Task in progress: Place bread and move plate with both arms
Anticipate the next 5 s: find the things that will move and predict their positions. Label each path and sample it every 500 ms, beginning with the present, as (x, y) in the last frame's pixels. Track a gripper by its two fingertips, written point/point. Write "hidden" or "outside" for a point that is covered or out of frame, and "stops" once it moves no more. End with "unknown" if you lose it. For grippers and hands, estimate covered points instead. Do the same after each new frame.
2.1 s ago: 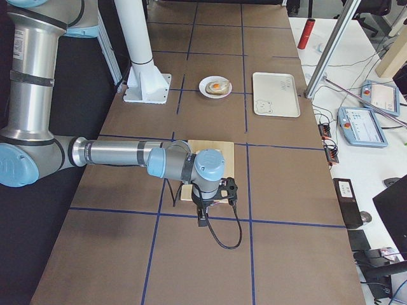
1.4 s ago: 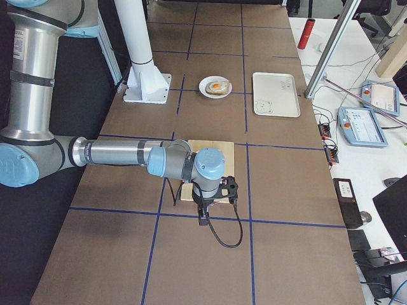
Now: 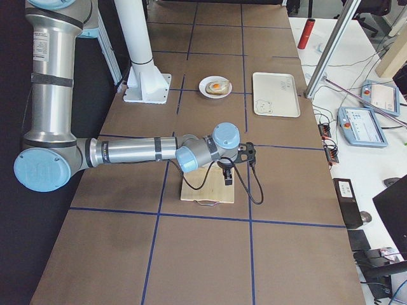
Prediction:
robot's right gripper: (226, 162)/(228, 182) (223, 150)/(223, 168) (217, 155)/(218, 171) (213, 157)/(213, 171) (211, 157)/(212, 170) (211, 159)/(211, 167) (210, 161)/(210, 162) (209, 157)/(209, 158) (214, 142)/(214, 142) (227, 116)/(227, 116) (228, 89)/(229, 90)

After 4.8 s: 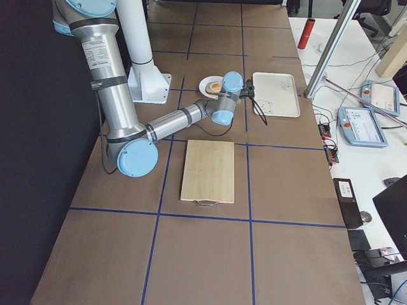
robot's left gripper: outside outside outside outside outside outside (236, 4)/(233, 8) (226, 26)/(225, 29) (216, 50)/(217, 52) (215, 67)/(219, 65) (219, 73)/(223, 70)
robot's right gripper: (231, 99)/(231, 99) (224, 83)/(224, 83) (217, 83)/(217, 83) (216, 86)/(216, 87) (222, 85)/(222, 95) (237, 96)/(238, 109) (248, 126)/(256, 140) (232, 167)/(241, 186) (213, 187)/(219, 208) stops

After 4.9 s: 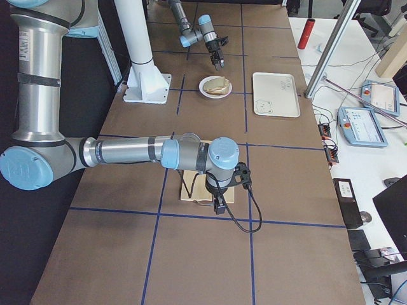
bread slice: (216, 84) (216, 84) (216, 84) (216, 84) (217, 84) (232, 81) (252, 76) (269, 75) (279, 81) (278, 85) (277, 86)
white plate with egg toast: (216, 87) (216, 87) (216, 87) (216, 87) (216, 87) (231, 84) (250, 80) (268, 78) (278, 84) (277, 88) (276, 88)
robot's left gripper: (219, 72)/(223, 69) (216, 78)/(220, 76) (213, 81)/(215, 79) (211, 83)/(212, 82) (211, 82)/(212, 82) (214, 77)/(214, 76) (235, 72)/(235, 71) (263, 75)/(263, 75) (268, 81)/(269, 80) (267, 83)/(268, 82) (261, 81)/(268, 80)

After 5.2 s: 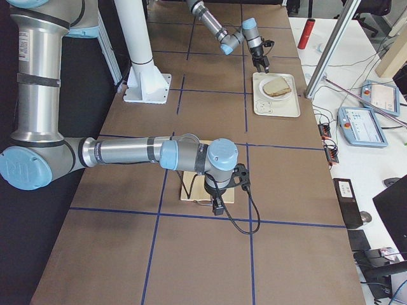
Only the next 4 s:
robot's left gripper: (260, 74)/(267, 74) (259, 48)/(262, 51) (251, 18)/(248, 25) outside/(230, 5) outside/(222, 1) stops

